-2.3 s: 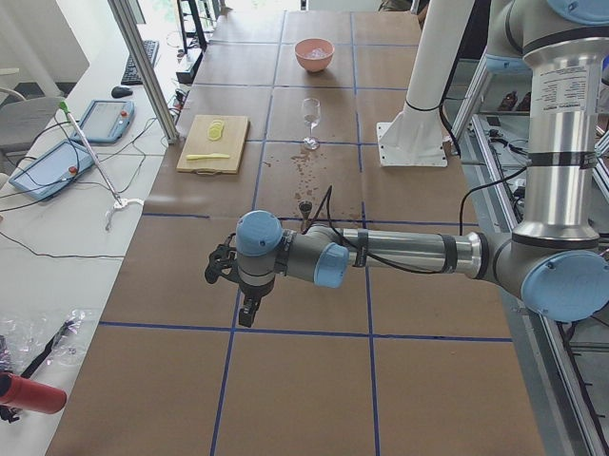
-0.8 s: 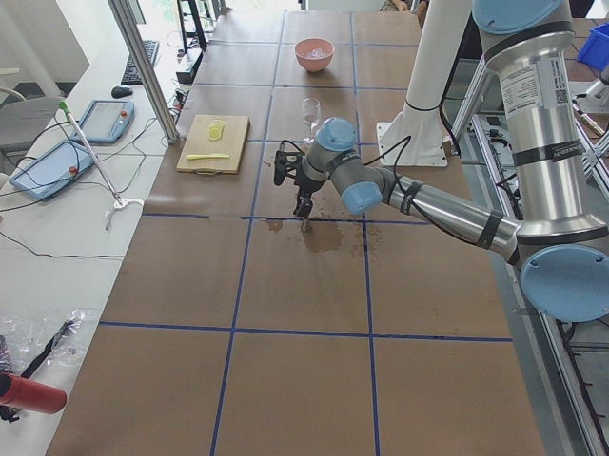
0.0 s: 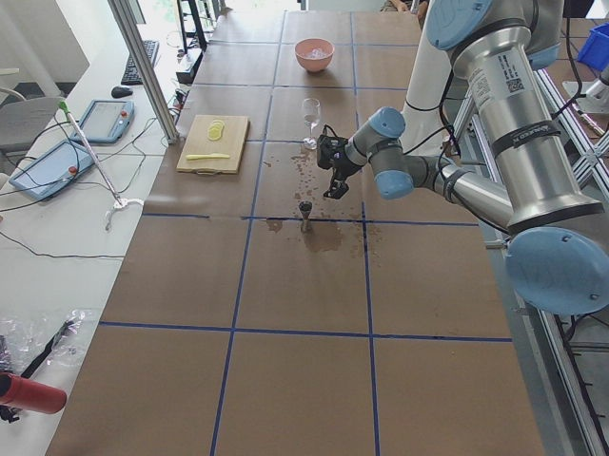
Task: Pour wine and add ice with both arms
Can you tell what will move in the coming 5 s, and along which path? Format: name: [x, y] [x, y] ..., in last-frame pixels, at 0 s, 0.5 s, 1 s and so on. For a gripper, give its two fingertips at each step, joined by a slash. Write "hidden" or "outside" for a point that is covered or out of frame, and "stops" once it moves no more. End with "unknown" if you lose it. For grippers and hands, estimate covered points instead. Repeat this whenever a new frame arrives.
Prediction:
robot's left gripper: [325, 196]/[325, 171] [341, 206]/[336, 183] [338, 212]/[332, 191] [329, 218]/[325, 198] [323, 224]/[320, 204] [318, 229]/[315, 210] [305, 230]/[301, 212] [300, 227]/[297, 210] [298, 227]/[295, 214] [298, 228]/[296, 216] [297, 227]/[296, 218]
robot's right gripper: [300, 6]/outside [299, 4]/outside [299, 4]/outside [298, 3]/outside [299, 5]/outside [304, 12]/[307, 6] [309, 15]/[311, 8] stops

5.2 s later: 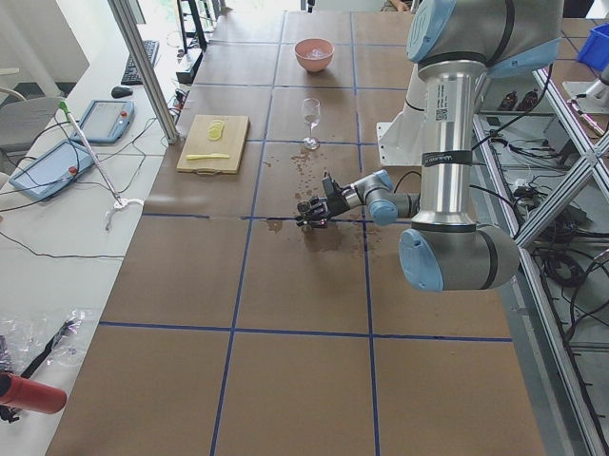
metal jigger: [304, 216] [300, 205] [296, 193] [290, 168] [287, 143] [290, 119] [294, 113] [299, 111] [303, 109] [310, 105] [310, 103]
robot's left gripper: [297, 225]/[296, 220] [296, 214]/[295, 209] [288, 202]/[288, 197] [279, 179]/[279, 175] [276, 147]/[277, 143] [281, 124]/[282, 120] [286, 119]/[287, 116] [287, 116]/[289, 114] [293, 116]/[295, 114] [300, 111]/[303, 109] [300, 108]/[303, 108]

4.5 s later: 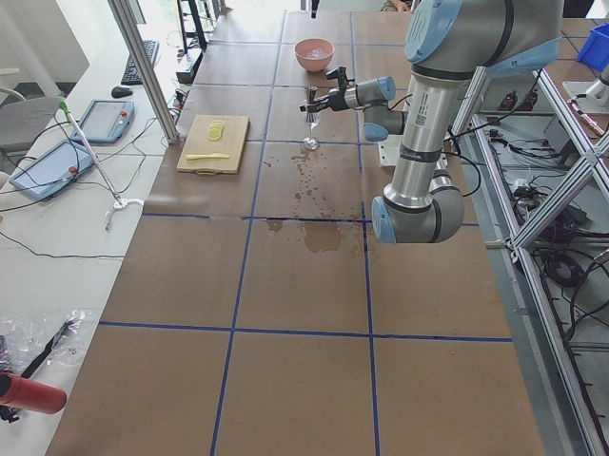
robot's left gripper: [300, 110]/[303, 109] [300, 108]/[302, 108] [298, 106]/[301, 107] [295, 104]/[297, 106] [293, 102]/[296, 105] [292, 102]/[294, 105] [290, 102]/[292, 106] [290, 102]/[292, 107] [291, 101]/[293, 105] [296, 100]/[297, 104] [297, 101]/[299, 104]

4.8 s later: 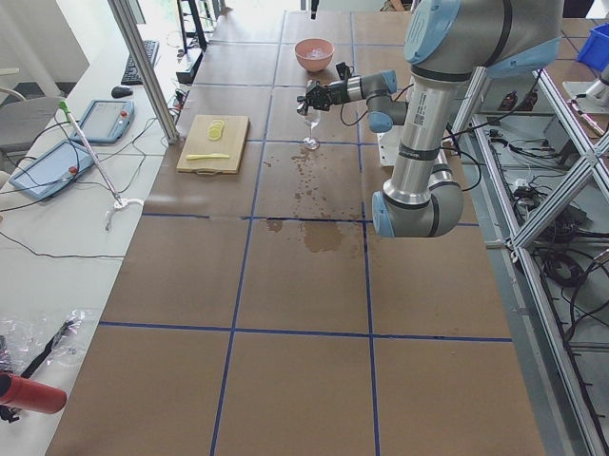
metal jigger: [307, 98] [304, 100] [300, 102] [297, 113] [294, 126] [290, 139] [289, 143] stops
robot's left gripper: [297, 101]/[299, 105] [296, 101]/[298, 104] [291, 105]/[293, 106] [281, 120]/[283, 119] [278, 133]/[281, 132] [278, 145]/[281, 143] [278, 148]/[280, 146] stops
robot's right gripper: [314, 22]/[315, 15] [313, 22]/[314, 15] [312, 21]/[313, 14] [312, 27]/[312, 18] [311, 37]/[311, 29] [313, 46]/[312, 36] [314, 51]/[315, 42] [317, 57]/[318, 48] [317, 59]/[318, 51] stops

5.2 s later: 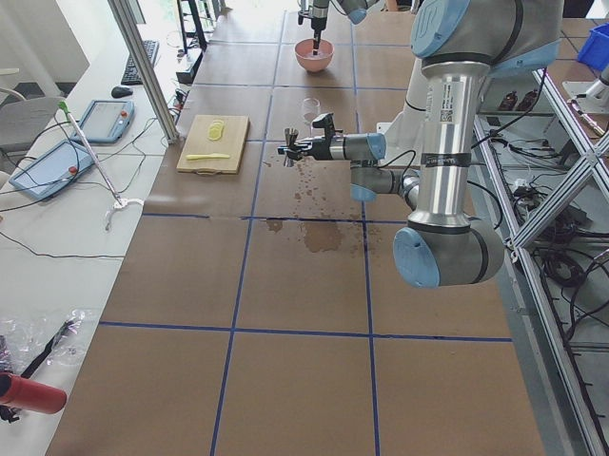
metal jigger: [290, 147] [290, 158] [290, 168] [294, 181] [302, 198] [307, 208] stops
ice cube: [315, 54] [313, 50] [311, 45] [308, 41] [304, 38] [302, 36] stops
robot's left gripper: [278, 151]/[281, 149] [278, 156]/[281, 154] [278, 168]/[280, 165] [281, 191]/[283, 187] [291, 204]/[292, 200] [298, 214]/[300, 210] [299, 216]/[300, 212] [299, 217]/[300, 212] [299, 217]/[301, 211] [299, 218]/[301, 210] [301, 222]/[307, 203]
robot's right gripper: [316, 57]/[316, 54] [313, 52]/[313, 49] [311, 47]/[311, 44] [309, 44]/[309, 42] [304, 41]/[304, 39] [302, 39]/[302, 37] stops

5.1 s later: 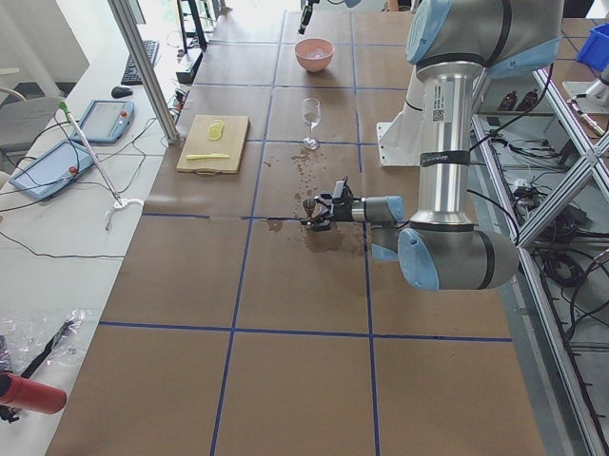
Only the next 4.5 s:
ice cube: [301, 34] [302, 34] [302, 34] [302, 34] [303, 36] [303, 42] [300, 51] [299, 64] [302, 73] [305, 83]
robot's left gripper: [301, 221]/[307, 202] [305, 219]/[312, 200] [308, 225]/[316, 207] [317, 219]/[327, 201] [327, 225]/[338, 207] [341, 234]/[353, 215] [354, 234]/[365, 214] [360, 234]/[369, 214] [366, 231]/[374, 209] [370, 217]/[377, 195]
robot's right gripper: [302, 37]/[301, 36] [302, 37]/[302, 36] [303, 37]/[302, 36] [303, 37]/[303, 36] [304, 37]/[304, 37] [304, 43]/[304, 43] [301, 53]/[301, 53] [297, 66]/[297, 67] [296, 72]/[296, 73] [304, 85]/[303, 86]

